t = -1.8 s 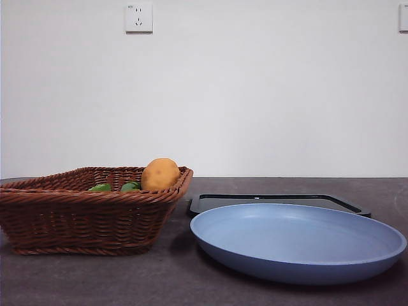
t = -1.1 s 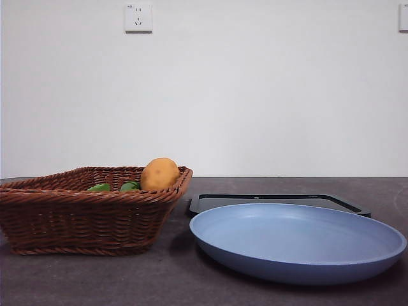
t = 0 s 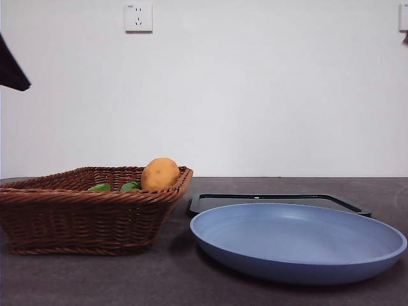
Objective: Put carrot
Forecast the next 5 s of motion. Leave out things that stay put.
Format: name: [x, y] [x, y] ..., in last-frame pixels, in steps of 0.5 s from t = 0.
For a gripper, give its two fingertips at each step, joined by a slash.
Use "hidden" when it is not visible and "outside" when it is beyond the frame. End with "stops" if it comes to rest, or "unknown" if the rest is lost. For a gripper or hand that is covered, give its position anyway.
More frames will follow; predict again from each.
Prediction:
blue plate: [298, 242] [298, 243] [300, 225] [305, 175] [308, 146] [310, 149] [312, 153] [313, 158] [303, 153] [279, 161] [277, 194]
carrot with green leaves: [98, 199] [98, 199] [98, 199] [98, 199] [93, 199] [136, 135] [242, 39] [285, 131] [281, 133] [263, 151] [264, 187]
green pepper: [131, 191] [131, 191] [131, 191] [131, 191] [139, 189] [137, 188] [113, 192] stops
left gripper: [26, 89]/[30, 85] [28, 89]/[43, 74] [35, 92]/[62, 65] [55, 132]/[97, 106] [75, 194]/[116, 185] [126, 141]/[157, 136] [230, 48]/[260, 40] [270, 129]/[305, 121] [268, 126]/[306, 120] outside outside
right gripper: outside outside [374, 222]/[388, 230] [384, 176]/[392, 185] [385, 148]/[392, 157] [387, 151]/[395, 160] [391, 155]/[398, 163] [395, 158]/[402, 167] [382, 153]/[390, 161] [340, 152]/[348, 158] [327, 185]/[337, 189]

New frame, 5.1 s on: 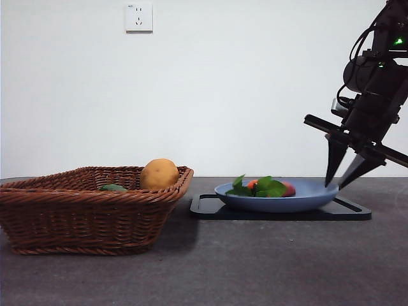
left gripper: outside outside [53, 50]/[57, 48] [3, 61]/[6, 56] outside outside outside outside outside outside outside
right gripper: [326, 187]/[338, 190] [335, 160]/[359, 169] [341, 96]/[346, 97] [356, 43]/[358, 48] [367, 52]/[369, 57] [367, 52]/[370, 57] [367, 52]/[370, 57] [367, 52]/[370, 57] [367, 52]/[370, 57] [367, 52]/[370, 57] outside

